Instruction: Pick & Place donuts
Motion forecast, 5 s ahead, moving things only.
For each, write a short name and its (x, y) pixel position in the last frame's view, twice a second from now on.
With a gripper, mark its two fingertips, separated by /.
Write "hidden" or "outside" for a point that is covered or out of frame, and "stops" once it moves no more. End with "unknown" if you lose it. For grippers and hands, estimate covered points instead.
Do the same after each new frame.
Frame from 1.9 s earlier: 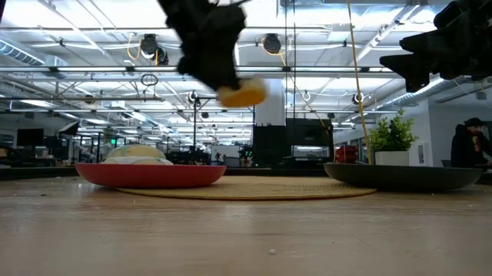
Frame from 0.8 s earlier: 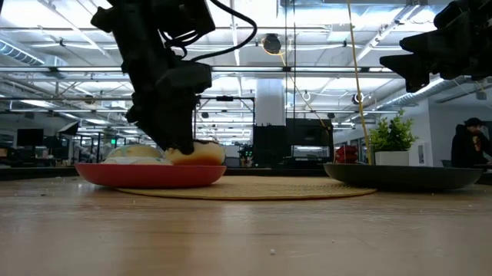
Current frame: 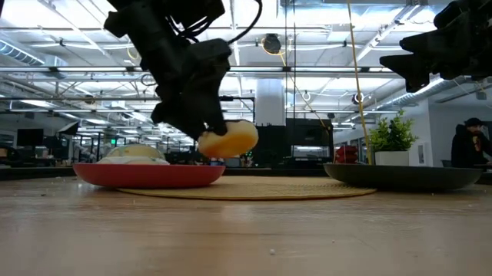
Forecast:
chocolate-frosted donut: (228, 139) (202, 153) (194, 156) (203, 157) stops
red plate: (149, 175) (149, 175) (146, 175) (156, 175) (161, 176) stops
yellow-frosted donut: (135, 156) (135, 156) (132, 156) (144, 157) (151, 158) stops
robot's left gripper: (214, 145)/(226, 136) (188, 158)/(200, 152) (178, 161)/(191, 157) (181, 163)/(201, 149) (176, 165)/(191, 154) (203, 112)/(213, 89) (170, 52)/(181, 42) (146, 83)/(148, 66) (133, 97)/(130, 80) stops

